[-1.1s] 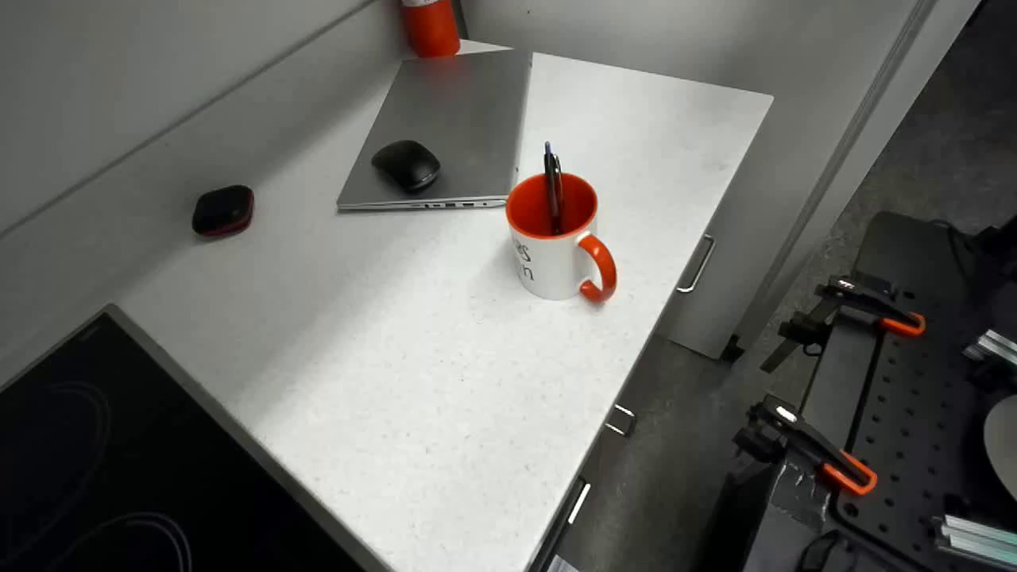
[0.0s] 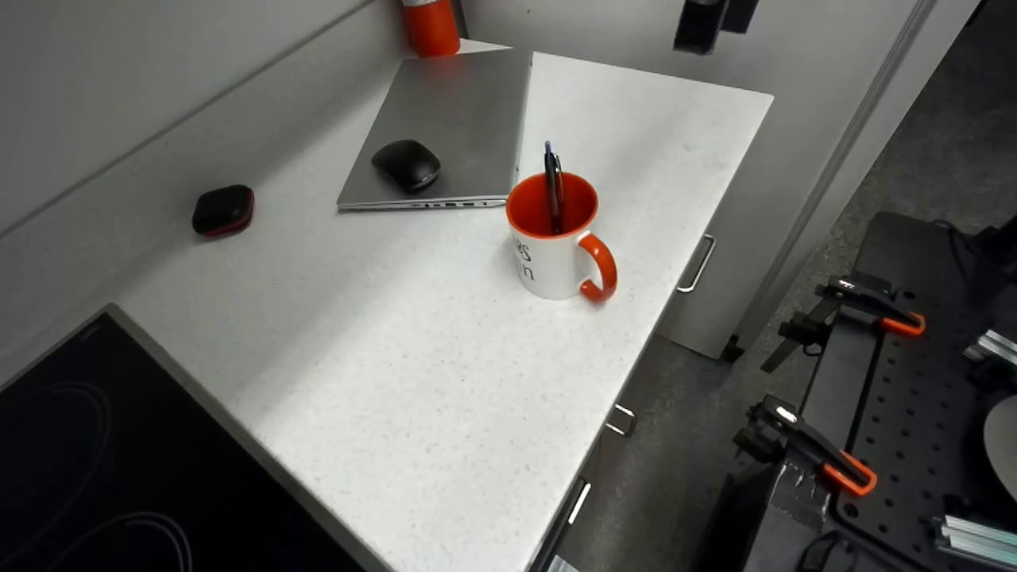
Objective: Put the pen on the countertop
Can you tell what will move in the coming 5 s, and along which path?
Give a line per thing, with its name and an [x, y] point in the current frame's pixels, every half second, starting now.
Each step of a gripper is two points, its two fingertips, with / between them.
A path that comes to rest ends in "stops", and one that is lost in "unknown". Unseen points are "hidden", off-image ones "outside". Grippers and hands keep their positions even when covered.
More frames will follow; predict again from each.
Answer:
black pen: [555, 205] [555, 205] [555, 205] [555, 205] [556, 205] [556, 205] [555, 205] [555, 205] [559, 200] [560, 172] [572, 111]
gripper: [729, 31]/[694, 51] [715, 44]/[679, 67] [656, 90]/[613, 125] [601, 124]/[552, 160] [599, 130]/[550, 166] [586, 146]/[537, 178] [571, 155]/[522, 182] [562, 156]/[533, 172] [549, 157]/[543, 160] [549, 128]/[543, 131] [561, 11]/[554, 12]

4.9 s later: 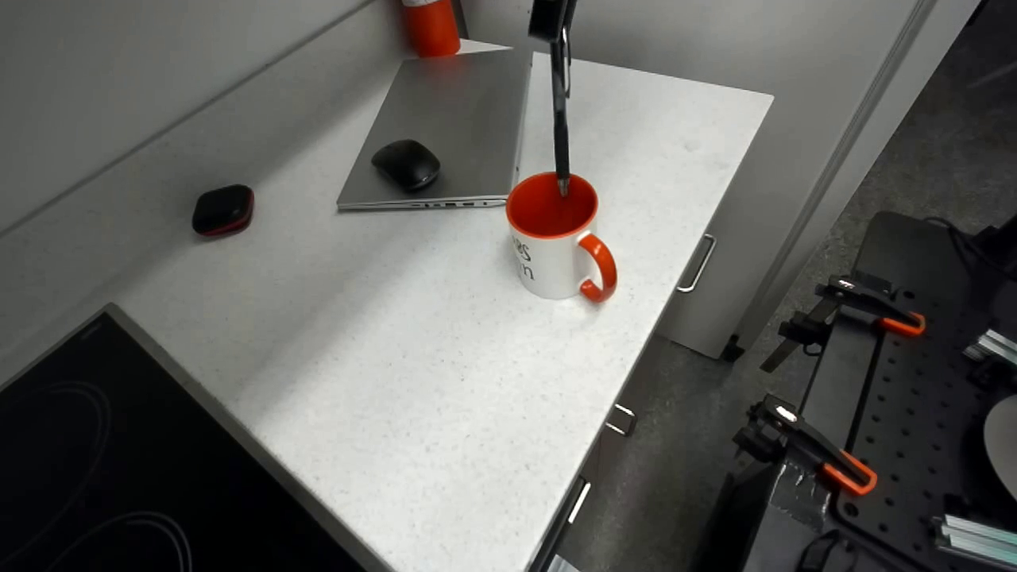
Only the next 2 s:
black pen: [561, 114] [643, 87] [679, 135] [631, 176] [602, 192]
gripper: [556, 32]/[549, 33] outside [661, 84]/[655, 90] [595, 132]/[588, 137] [589, 111]/[556, 133]

